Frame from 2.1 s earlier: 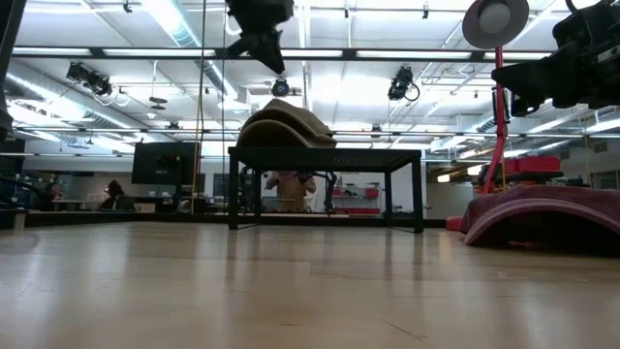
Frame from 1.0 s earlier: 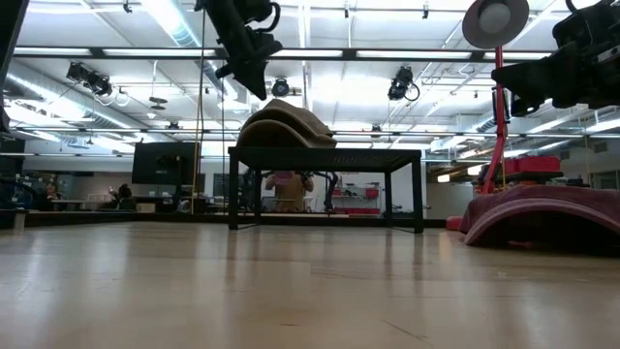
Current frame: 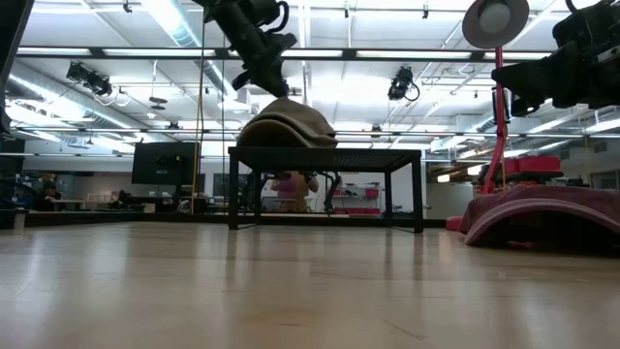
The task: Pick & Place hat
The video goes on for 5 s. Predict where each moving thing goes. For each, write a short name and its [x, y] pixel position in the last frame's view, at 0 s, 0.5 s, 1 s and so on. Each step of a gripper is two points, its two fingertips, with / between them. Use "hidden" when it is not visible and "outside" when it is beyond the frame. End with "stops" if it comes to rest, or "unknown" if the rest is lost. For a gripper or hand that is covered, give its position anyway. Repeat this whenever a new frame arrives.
robot's left gripper: [286, 96]/[287, 96] [299, 78]/[299, 78] [295, 52]/[297, 49] [285, 45]/[283, 35] [234, 43]/[215, 24] [170, 37]/[134, 7] outside outside outside outside outside

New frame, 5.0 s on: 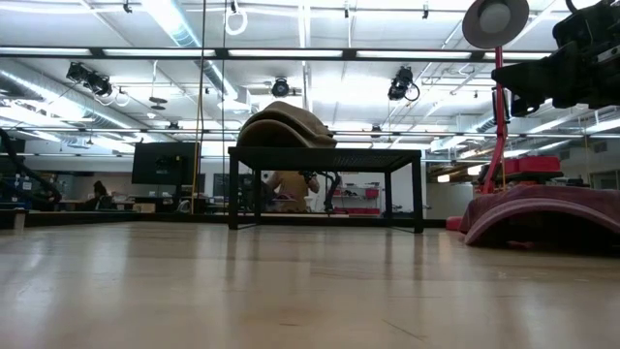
tan baseball cap: hidden hidden hidden hidden hidden [5, 131] [134, 44] [220, 35] [259, 40] [266, 48] [273, 63]
robot's left gripper: outside outside outside outside outside outside outside outside [252, 15]/[252, 15] [263, 27]/[263, 27] [273, 34]/[273, 34]

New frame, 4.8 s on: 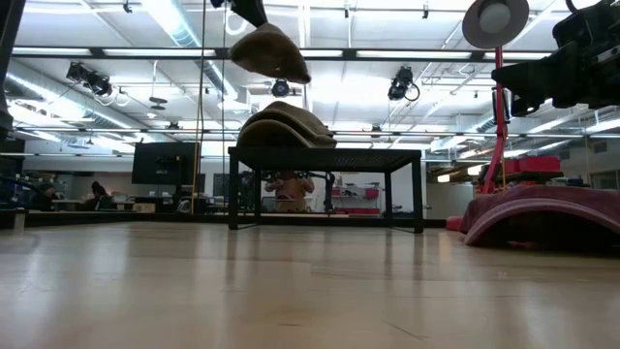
tan baseball cap: [269, 53] [277, 78] [282, 90] [286, 90] [288, 89] [284, 95] [282, 102] [282, 106] stops
robot's left gripper: [268, 32]/[268, 32] [275, 56]/[275, 56] [281, 71]/[281, 71] [286, 68]/[285, 68] [286, 67]/[286, 67] [279, 73]/[279, 73] [282, 86]/[282, 87] [284, 87]/[281, 88] [288, 83]/[281, 88] [290, 65]/[284, 70] [291, 62]/[288, 64]

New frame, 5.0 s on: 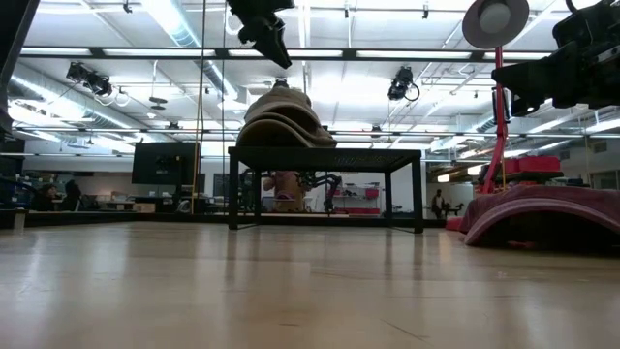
robot's left gripper: [291, 62]/[288, 64] [292, 47]/[291, 46] [304, 23]/[304, 23] [322, 26]/[322, 25] [365, 28]/[365, 27] [331, 46]/[331, 45] [242, 73]/[242, 72] [187, 104]/[186, 103] [161, 105]/[161, 104] [152, 109]/[152, 109] [146, 103]/[145, 103]

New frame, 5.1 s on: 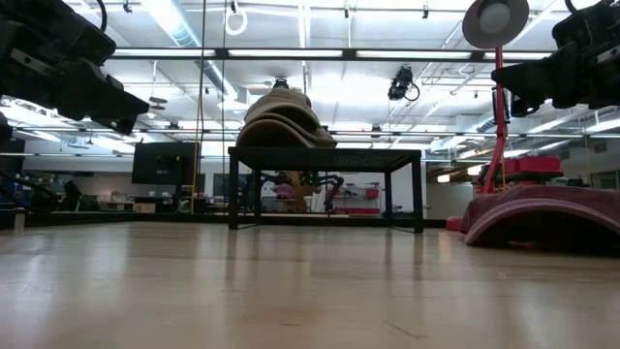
robot's left gripper: [144, 103]/[143, 103] [141, 88]/[141, 87] [141, 91]/[140, 90] [127, 54]/[127, 54] [134, 53]/[134, 52] [138, 30]/[138, 30] [140, 52]/[139, 52] [146, 75]/[145, 75] [146, 71]/[143, 69] stops

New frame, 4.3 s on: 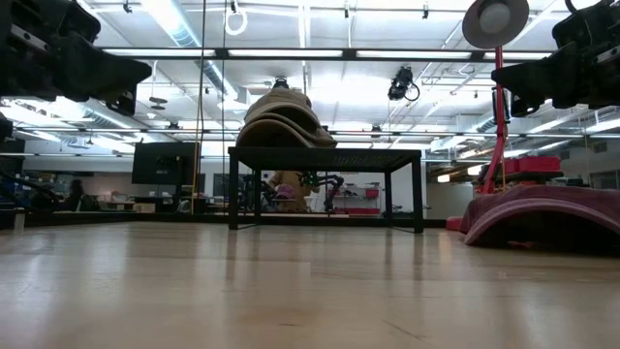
robot's right gripper: [495, 74]/[493, 75] [495, 74]/[493, 75] [512, 19]/[510, 21] outside outside outside outside [472, 27]/[470, 29] [494, 82]/[492, 84] [518, 110]/[496, 121] [523, 134]/[496, 144]

